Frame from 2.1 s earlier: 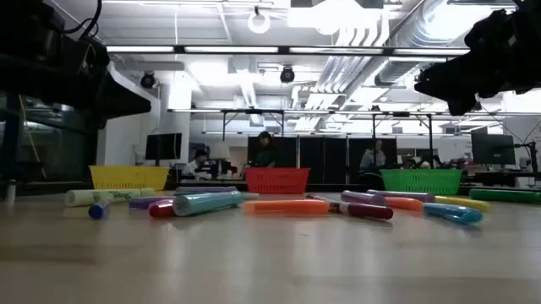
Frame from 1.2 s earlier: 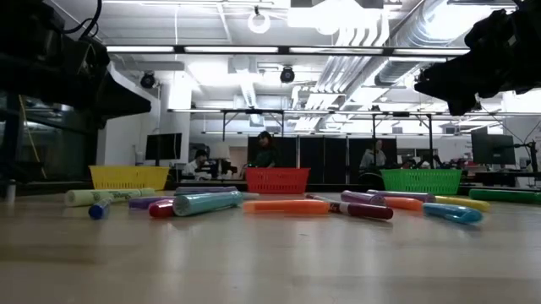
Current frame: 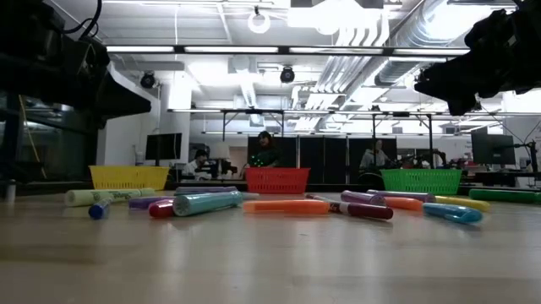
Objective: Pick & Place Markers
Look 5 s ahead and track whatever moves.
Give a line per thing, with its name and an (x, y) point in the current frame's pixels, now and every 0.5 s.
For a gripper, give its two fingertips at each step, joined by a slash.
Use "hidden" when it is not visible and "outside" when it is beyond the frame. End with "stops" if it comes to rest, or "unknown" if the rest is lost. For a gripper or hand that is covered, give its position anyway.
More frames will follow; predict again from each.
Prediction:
robot's right gripper: (423, 75)/(416, 85) (423, 75)/(416, 85) (423, 74)/(416, 85) (423, 74)/(416, 85) (423, 75)/(416, 86) (415, 101)/(413, 114) (418, 115)/(424, 122) (422, 155)/(433, 159) (446, 173)/(457, 172) (469, 182)/(484, 175) (487, 189)/(505, 181)

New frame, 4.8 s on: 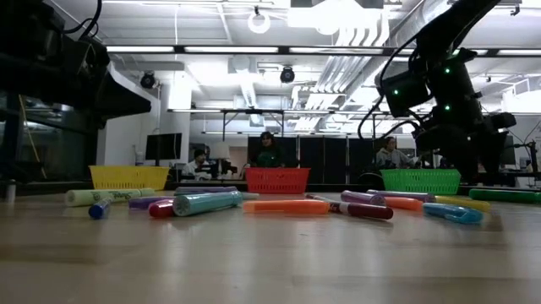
green marker: (507, 196) (507, 196) (507, 196) (505, 196) (503, 196) (473, 193) (441, 159) (421, 142) (421, 152) stops
robot's right gripper: (481, 186)/(498, 178) (489, 196)/(508, 190) (491, 207)/(515, 203) (493, 210)/(511, 208) (494, 210)/(499, 210) (464, 199)/(467, 199) (429, 165)/(431, 166) (411, 143)/(411, 142) (415, 158)/(413, 156) (418, 161)/(416, 159) (420, 160)/(418, 158)

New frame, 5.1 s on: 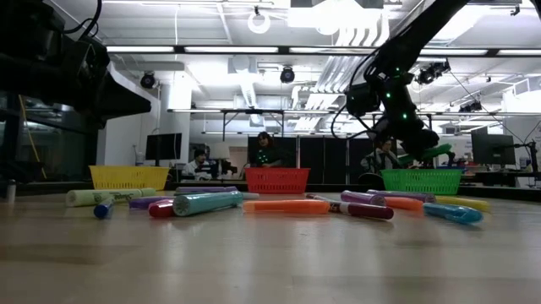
robot's right gripper: (421, 160)/(419, 158) (417, 166)/(415, 163) (417, 167)/(415, 164) (413, 164)/(410, 160) (386, 150)/(390, 148) (377, 146)/(384, 145) (386, 144)/(394, 142) (404, 159)/(421, 158) (408, 175)/(426, 175) (399, 179)/(419, 181) (396, 202)/(417, 202)

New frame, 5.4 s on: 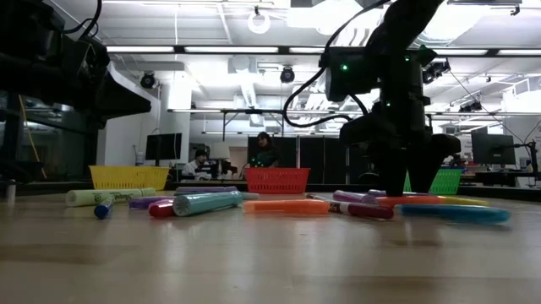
purple marker: (401, 197) (400, 197) (400, 197) (399, 197) (382, 176) (370, 159) (380, 155) (389, 151) (399, 145) (410, 146) (415, 159)
robot's right gripper: (397, 214)/(417, 213) (400, 214)/(415, 213) (404, 215)/(411, 214) (402, 209)/(407, 209) (379, 172)/(384, 173) (364, 166)/(369, 167) (368, 157)/(372, 158) (388, 148)/(393, 149) (395, 144)/(399, 145) (404, 150)/(407, 151) (411, 165)/(414, 165)

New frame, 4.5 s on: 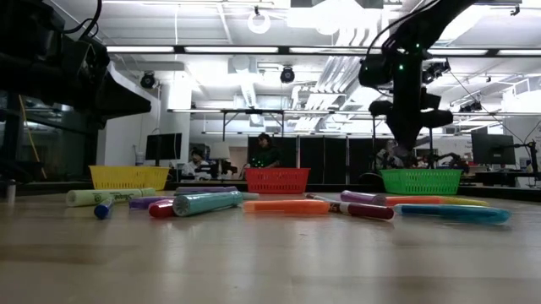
purple marker: (410, 146) (415, 159) (424, 160) hidden hidden hidden hidden hidden hidden hidden hidden
robot's right gripper: (404, 150)/(407, 151) (411, 165)/(414, 165) (420, 165)/(423, 166) (416, 164)/(423, 166) (405, 163)/(416, 164) (379, 161)/(391, 161) (360, 160)/(372, 160) (351, 159)/(363, 161) (389, 160)/(401, 162) (388, 168)/(408, 173) (355, 187)/(379, 191)

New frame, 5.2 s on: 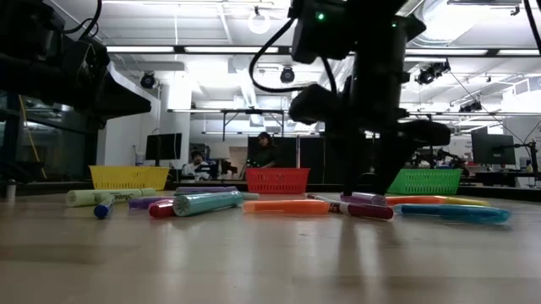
purple marker: (363, 198) (364, 199) (366, 198) (359, 181) (350, 141) (366, 146) (386, 149) (402, 154) (416, 161) hidden hidden
robot's right gripper: (350, 197)/(374, 200) (359, 212)/(380, 212) (369, 213)/(376, 213) (359, 188)/(366, 189) (346, 141)/(351, 142) (352, 149)/(356, 152) (376, 152)/(379, 155) (399, 160)/(402, 162) (411, 165)/(414, 168) stops

